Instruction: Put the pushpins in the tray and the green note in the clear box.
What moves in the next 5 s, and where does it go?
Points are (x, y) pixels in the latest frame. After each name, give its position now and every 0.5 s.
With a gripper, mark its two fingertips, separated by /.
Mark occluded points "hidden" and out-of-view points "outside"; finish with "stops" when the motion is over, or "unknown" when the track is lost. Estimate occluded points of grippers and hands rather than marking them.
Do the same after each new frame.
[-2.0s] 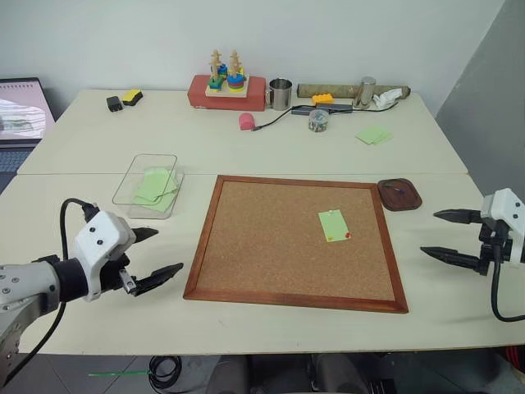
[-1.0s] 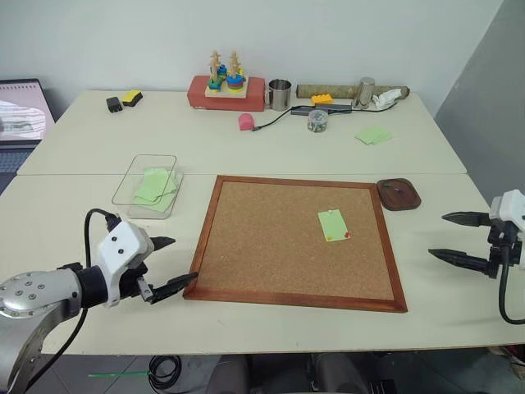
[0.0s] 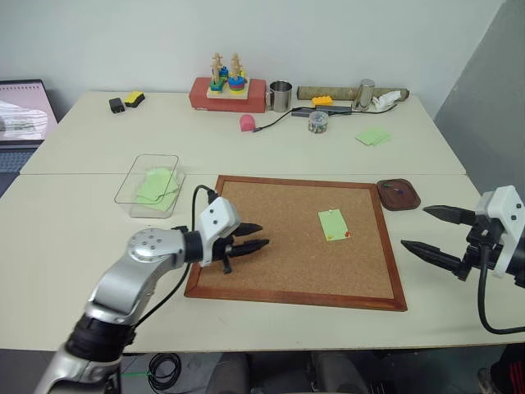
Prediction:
left gripper: (263, 227)/(270, 240) (281, 230)/(283, 234) stops
right gripper: (422, 209)/(400, 241) (372, 194)/(350, 219) (345, 195)/(326, 218) (333, 203)/(323, 215) (328, 208)/(325, 212) (328, 206)/(326, 209) (336, 194)/(335, 197) (381, 184)/(379, 186) (393, 186)/(388, 190) (400, 180)/(383, 187) (406, 171)/(382, 187)

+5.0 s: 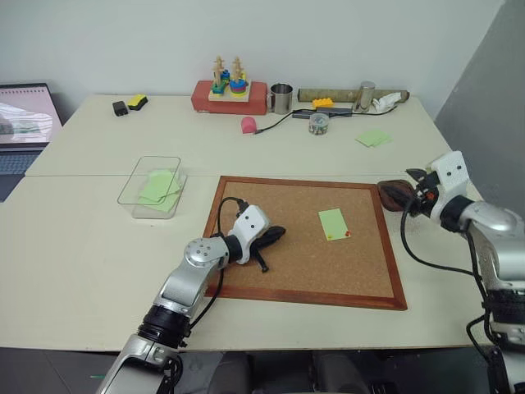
red pushpin: (348, 235) (348, 235) (348, 235) hidden hidden hidden hidden hidden hidden hidden (391, 189)
right gripper: (406, 171)/(382, 187) (375, 221)/(358, 242) (354, 222)/(336, 243) (350, 217)/(337, 232) (348, 216)/(340, 225) (345, 214)/(344, 218) (363, 204)/(360, 206) (384, 193)/(381, 196) (402, 184)/(386, 190) (384, 194)/(361, 211) (345, 220)/(329, 244)

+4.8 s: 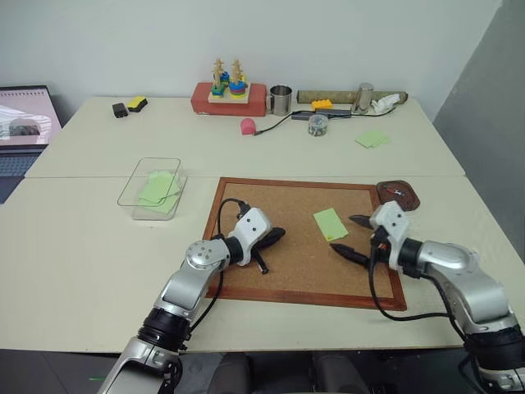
yellow pushpin: (330, 238) (329, 237) (329, 237) (329, 231) (325, 213) (319, 203) (312, 207) (308, 209) (306, 208) hidden (394, 193)
green note: (331, 224) (331, 224) (332, 224) (332, 219) (327, 195) (318, 180) (310, 183) (304, 188) (299, 190) (300, 189) (287, 188)
left gripper: (285, 231)/(285, 233) (285, 231)/(286, 233) (285, 231)/(286, 233) (287, 228)/(288, 230) (295, 213)/(298, 216) (307, 194)/(310, 197) (313, 187)/(315, 190) (310, 189)/(312, 191) (304, 190)/(305, 192) (305, 189)/(307, 192) (293, 188)/(294, 190)
right gripper: (349, 218)/(330, 245) (340, 224)/(328, 242) (332, 231)/(326, 240) (327, 230)/(325, 234) (323, 211)/(321, 215) (316, 201)/(314, 206) (309, 204)/(307, 209) (305, 205)/(304, 210) (334, 196)/(333, 200) (384, 185)/(382, 189) (387, 183)/(377, 192)

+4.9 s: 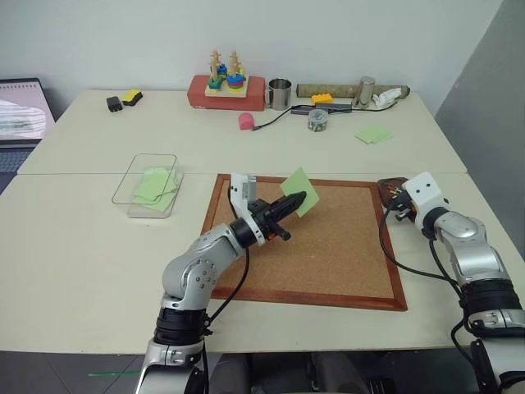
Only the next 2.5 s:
green note: (299, 192) (237, 170) (175, 154) (131, 165) (140, 187) (139, 192)
left gripper: (305, 192)/(307, 195) (242, 171)/(244, 174) (180, 156)/(182, 158) (133, 161)/(141, 164) (128, 166)/(157, 173) (138, 190)/(167, 216)
right gripper: (395, 188)/(386, 195) (353, 163)/(340, 183) (315, 145)/(299, 176) (296, 154)/(283, 186) (301, 159)/(288, 192) (336, 177)/(328, 212)

